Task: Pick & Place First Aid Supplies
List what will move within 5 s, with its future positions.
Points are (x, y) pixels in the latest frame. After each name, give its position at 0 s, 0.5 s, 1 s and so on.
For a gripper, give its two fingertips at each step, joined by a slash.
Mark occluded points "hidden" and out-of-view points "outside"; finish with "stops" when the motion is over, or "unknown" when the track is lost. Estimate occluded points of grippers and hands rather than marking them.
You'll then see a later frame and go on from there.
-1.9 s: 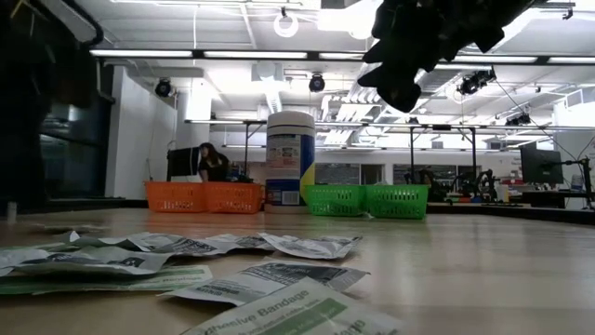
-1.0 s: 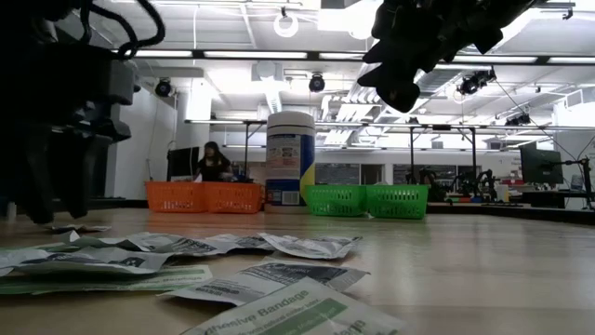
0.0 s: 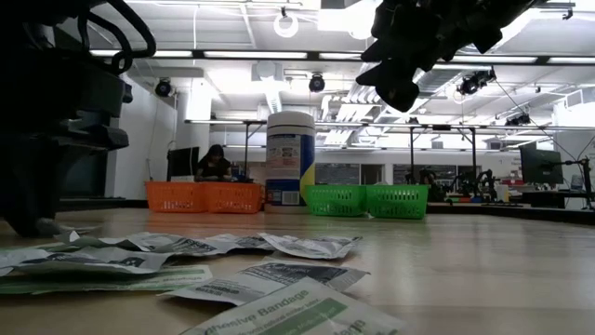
small flat packet: (65, 228) (115, 184) (205, 153) (241, 158) (240, 170) (240, 177) hidden hidden hidden hidden hidden
robot's left gripper: (26, 244)/(14, 247) (80, 193)/(80, 193) (210, 126)/(210, 126) (240, 152)/(240, 152) (237, 154)/(237, 154) (242, 173)/(242, 173) (242, 173)/(241, 174) (221, 147)/(217, 145) (217, 78)/(212, 73) outside outside
robot's right gripper: (361, 60)/(357, 80) (363, 57)/(357, 78) (361, 57)/(355, 76) (353, 67)/(351, 85) (348, 82)/(348, 96) (341, 84)/(342, 92) (340, 83)/(342, 91) (350, 81)/(350, 90) (372, 72)/(364, 86) (369, 107)/(358, 120) (351, 182)/(339, 200)

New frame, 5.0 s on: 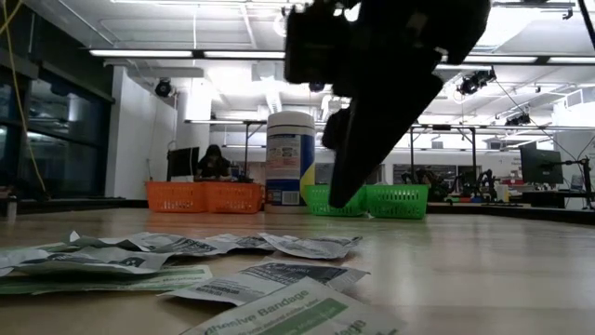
white printed packet: (311, 247) (311, 247) (306, 241) (303, 234) (312, 192) (340, 132) (345, 117) (346, 141) (342, 166) (341, 170) hidden
robot's right gripper: (351, 182)/(339, 200) (344, 231)/(332, 228) (347, 270)/(340, 259) (348, 267)/(347, 264) (340, 231)/(340, 231) (358, 129)/(358, 129) (360, 120)/(360, 120) (355, 138)/(355, 138) (355, 171)/(355, 171) (354, 173)/(358, 174) (342, 138)/(347, 143)

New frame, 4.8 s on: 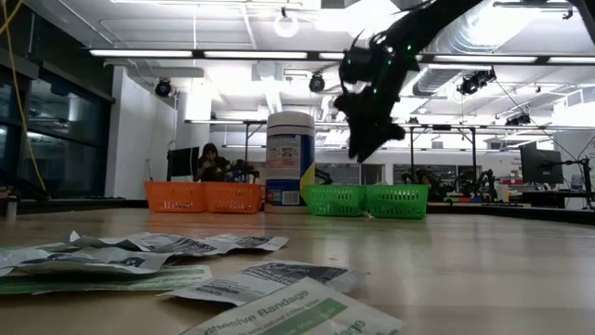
white printed packet: (243, 243) (243, 243) (243, 243) (243, 243) (238, 242) (232, 242) (226, 241) (258, 203) (299, 156) (330, 136) (343, 143)
robot's right gripper: (351, 159)/(359, 163) (330, 110)/(332, 118) (316, 48)/(305, 74) (266, 134)/(259, 151) (256, 212)/(248, 206) (274, 233)/(264, 222) (284, 267)/(278, 255) (298, 269)/(297, 268) (321, 191)/(321, 191) (349, 132)/(349, 132) (361, 149)/(361, 149)

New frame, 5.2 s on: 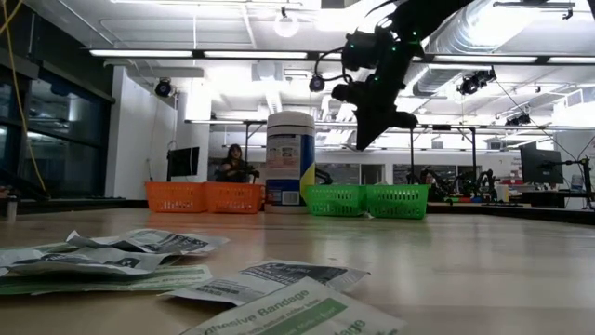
white printed packet: (348, 147) (344, 164) hidden hidden hidden hidden hidden hidden hidden hidden hidden
white printed packet: (174, 242) (174, 242) (174, 242) (174, 242) (174, 242) (174, 242) (174, 242) (168, 240) (163, 238) (162, 237) (180, 241)
white printed packet: (117, 242) (117, 242) (117, 242) (117, 242) (117, 242) (117, 242) (117, 242) (116, 242) (114, 243) (116, 243) (130, 242)
robot's left gripper: outside outside outside outside outside outside (144, 75)/(127, 35) (124, 133)/(129, 97) (148, 176)/(160, 143) (153, 214)/(170, 183) (162, 217)/(171, 190)
robot's right gripper: (360, 149)/(360, 149) (358, 168)/(358, 168) (351, 167)/(354, 168) (346, 153)/(355, 159) (351, 113)/(358, 121) (378, 88)/(386, 94) (401, 58)/(407, 66) (409, 48)/(411, 56) (410, 47)/(411, 54) (413, 46)/(412, 54) (415, 42)/(412, 50)

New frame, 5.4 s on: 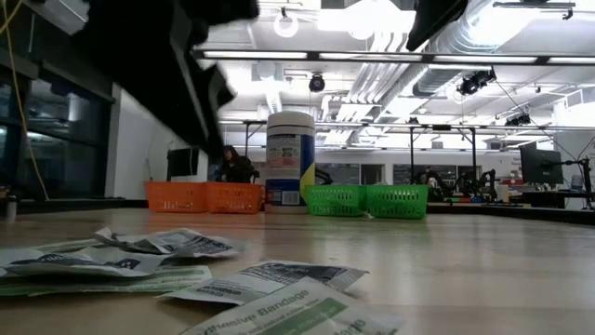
white printed packet: (195, 244) (193, 245) (190, 245) (201, 216) (221, 167) (273, 112) (332, 55) (368, 21) hidden hidden hidden
white printed packet: (141, 242) (134, 242) (127, 242) stops
robot's left gripper: (223, 133)/(206, 116) (205, 164)/(165, 163) (205, 229)/(165, 238) (175, 246)/(173, 246) (226, 158)/(226, 158) (286, 94)/(286, 94) (374, 27)/(374, 27) outside outside outside outside
robot's right gripper: (415, 41)/(412, 50) (415, 41)/(412, 50) (416, 42)/(414, 51) (416, 42)/(414, 51) (417, 43)/(414, 51) (447, 59)/(441, 64) (431, 22)/(424, 31) outside outside outside outside

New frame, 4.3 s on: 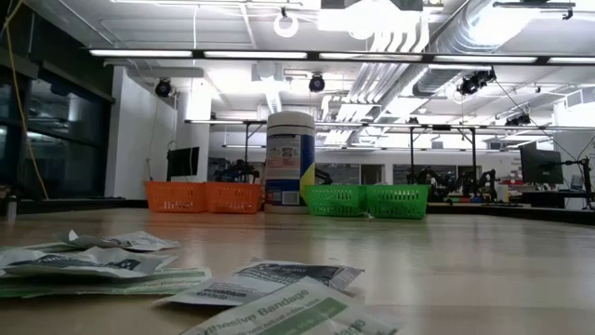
white printed packet: hidden hidden hidden (359, 87) (351, 146) (347, 158) hidden hidden hidden hidden hidden
robot's left gripper: outside outside outside outside (188, 3)/outside outside outside outside (114, 59)/(68, 50) (124, 141)/(63, 152) (133, 187)/(71, 199)
robot's right gripper: outside outside outside (370, 79)/(370, 79) (361, 138)/(361, 138) (352, 158)/(352, 158) (352, 160)/(355, 162) (357, 148)/(363, 154) (378, 86)/(380, 96) (391, 33)/(390, 47) (396, 19)/(394, 34)

